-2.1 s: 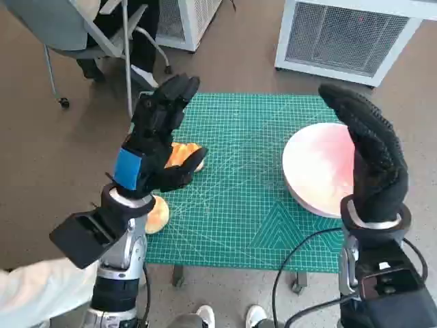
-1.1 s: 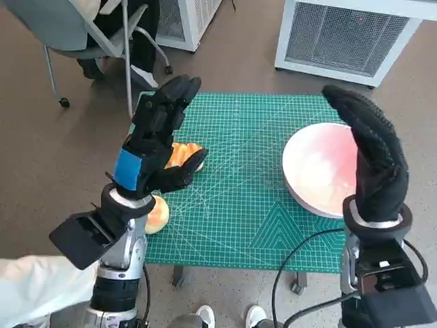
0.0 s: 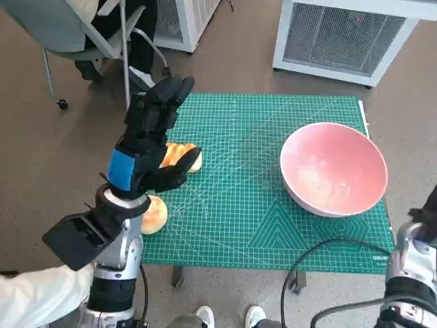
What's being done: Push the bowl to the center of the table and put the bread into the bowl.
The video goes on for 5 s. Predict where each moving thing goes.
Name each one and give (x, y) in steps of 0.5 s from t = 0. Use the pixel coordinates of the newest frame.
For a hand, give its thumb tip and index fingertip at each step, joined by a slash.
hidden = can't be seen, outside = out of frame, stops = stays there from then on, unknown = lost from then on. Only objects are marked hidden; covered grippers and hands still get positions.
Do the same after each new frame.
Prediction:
pink bowl: (335, 170) (333, 169) (328, 167) (299, 161) (281, 162) (275, 163) stops
left robot hand: (200, 148)/(193, 78) (196, 146)/(188, 77) (192, 146)/(184, 77) (189, 147)/(181, 78) (186, 147)/(178, 79) (183, 143)/(171, 83) (178, 147)/(180, 95) (172, 151)/(191, 108) (168, 156)/(200, 120) (171, 163)/(201, 127) (172, 166)/(196, 132)
right robot hand: outside (431, 150)/(417, 139) (412, 147)/(382, 139) (379, 135)/(352, 129) (360, 123)/(333, 118) (351, 119)/(325, 115) (371, 120)/(336, 100) (395, 122)/(351, 82) (411, 126)/(359, 72) (404, 135)/(350, 85) (399, 138)/(347, 87)

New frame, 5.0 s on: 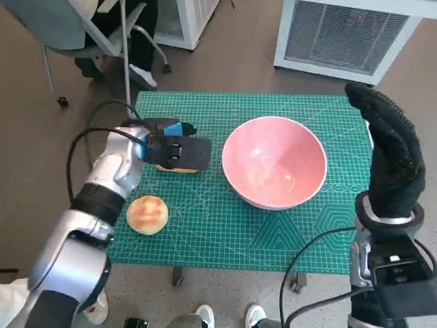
long ridged bread: (178, 158) (173, 167) (172, 164) (179, 147) (199, 98) (238, 116) (269, 150) (270, 163) (283, 163) (275, 176) (272, 183)
left robot hand: (172, 165)/(196, 131) (173, 173)/(193, 144) (174, 173)/(193, 146) (175, 158)/(193, 130) (190, 116)/(216, 79) (222, 130)/(259, 95) (251, 161)/(292, 135) (240, 160)/(288, 129) (223, 143)/(275, 98) (163, 157)/(210, 107) (124, 193)/(168, 146)
right robot hand: (399, 137)/(347, 87) (396, 140)/(344, 90) (396, 140)/(344, 89) (394, 142)/(341, 91) (395, 143)/(341, 92) (399, 147)/(344, 95) (403, 153)/(344, 98) (406, 158)/(348, 100) (405, 157)/(348, 99) (399, 157)/(342, 100) (394, 157)/(337, 100)

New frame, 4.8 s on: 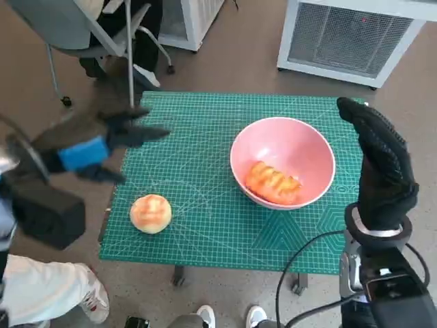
round bread bun: (148, 215) (148, 215) (148, 215) (148, 215) (147, 208) (147, 183) (183, 139) (236, 129) (279, 144) (291, 153) (281, 155)
left robot hand: (126, 180)/(170, 132) (121, 212)/(165, 167) (133, 226)/(174, 186) (141, 228)/(183, 196) (142, 223)/(176, 203) (146, 200)/(171, 182) (181, 157)/(208, 138) (230, 148)/(266, 126) (267, 161)/(314, 131) (266, 165)/(319, 123) (268, 158)/(311, 96)
right robot hand: (395, 157)/(339, 100) (393, 156)/(335, 100) (392, 155)/(333, 100) (394, 155)/(335, 99) (396, 156)/(337, 100) (397, 156)/(339, 101) (396, 155)/(336, 99) (395, 155)/(336, 99) (400, 157)/(339, 101) (415, 163)/(351, 103) (417, 161)/(355, 98)

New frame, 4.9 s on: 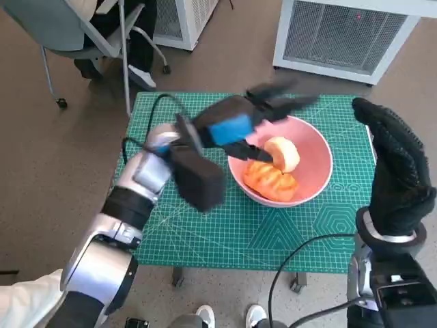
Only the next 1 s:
left robot hand: (272, 160)/(318, 99) (252, 150)/(281, 83) (232, 140)/(243, 68)
right robot hand: (417, 163)/(354, 101) (419, 149)/(358, 87) (422, 135)/(362, 74)

